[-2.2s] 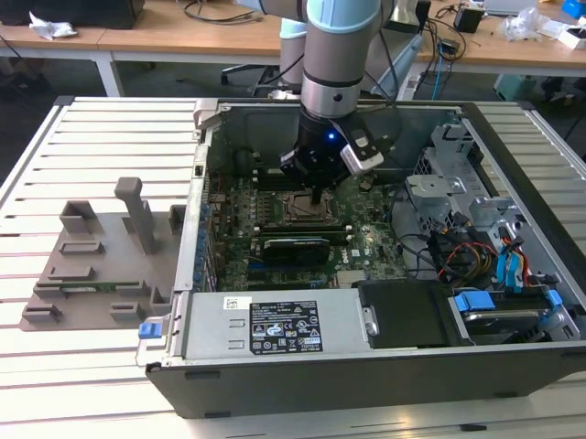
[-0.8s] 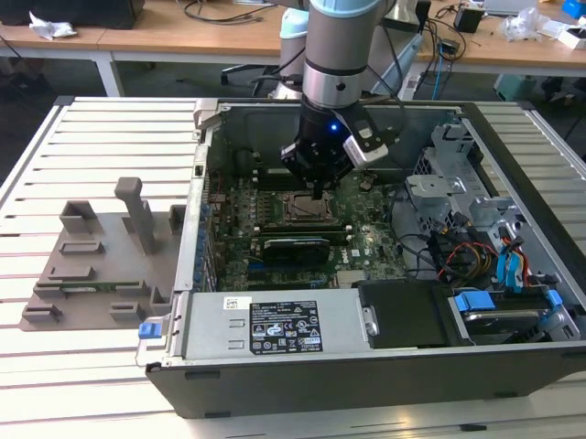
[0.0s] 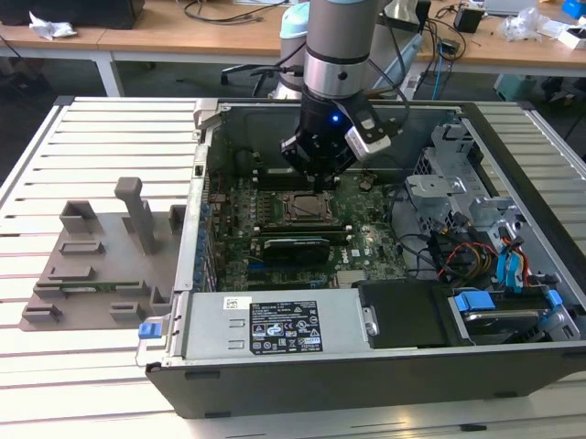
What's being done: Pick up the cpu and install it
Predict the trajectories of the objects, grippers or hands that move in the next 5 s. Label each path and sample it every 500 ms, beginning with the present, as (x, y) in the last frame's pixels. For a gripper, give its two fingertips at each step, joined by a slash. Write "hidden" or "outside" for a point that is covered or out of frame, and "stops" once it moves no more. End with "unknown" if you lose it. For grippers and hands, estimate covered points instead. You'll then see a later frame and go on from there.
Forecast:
gripper: (317, 191)/(317, 191) (318, 188)/(317, 188) (318, 185)/(318, 185) (320, 176)/(319, 176) (320, 176)/(319, 176) (320, 178)/(319, 178) (321, 181)/(320, 181) (321, 185)/(321, 185) (322, 188)/(321, 188) (323, 196)/(322, 196) (323, 196)/(322, 196)

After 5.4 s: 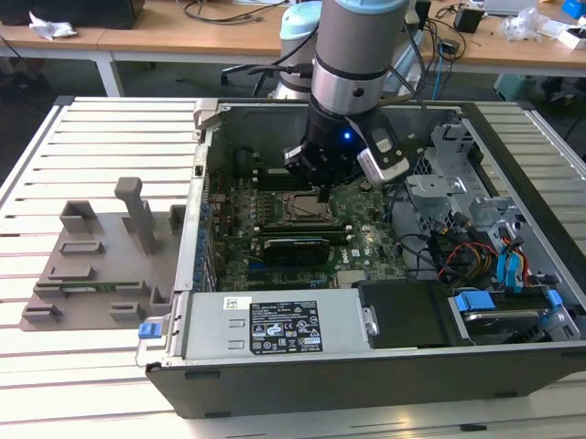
gripper: (323, 201)/(322, 201) (322, 208)/(322, 208) (321, 209)/(320, 209) (318, 209)/(317, 210) (308, 213)/(308, 213) (302, 218)/(302, 218) (296, 221)/(295, 221) (287, 222)/(286, 222) (282, 223)/(281, 223) stops

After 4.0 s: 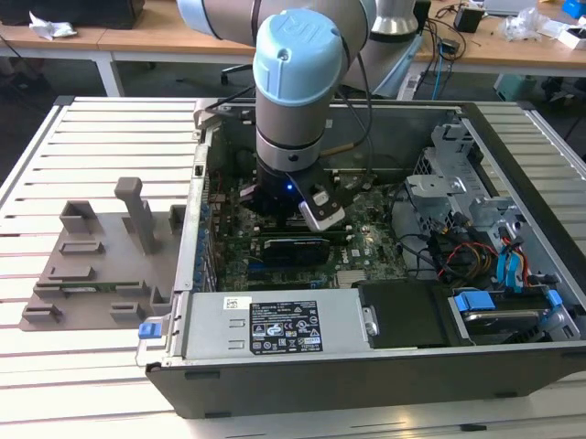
gripper: (282, 223)/(281, 223) (282, 221)/(281, 221) (282, 222)/(281, 222) (282, 222)/(281, 222) (282, 219)/(281, 219) (283, 216)/(282, 216) (286, 214)/(286, 214) (291, 213)/(290, 213) (299, 210)/(298, 210) (305, 207)/(305, 207) (308, 205)/(308, 205)

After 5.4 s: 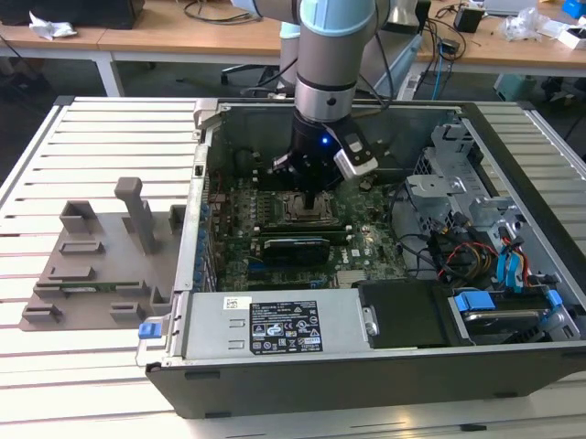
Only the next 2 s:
gripper: (309, 206)/(308, 206) (310, 199)/(309, 199) (310, 192)/(310, 192) (312, 184)/(311, 184) (312, 179)/(312, 179)

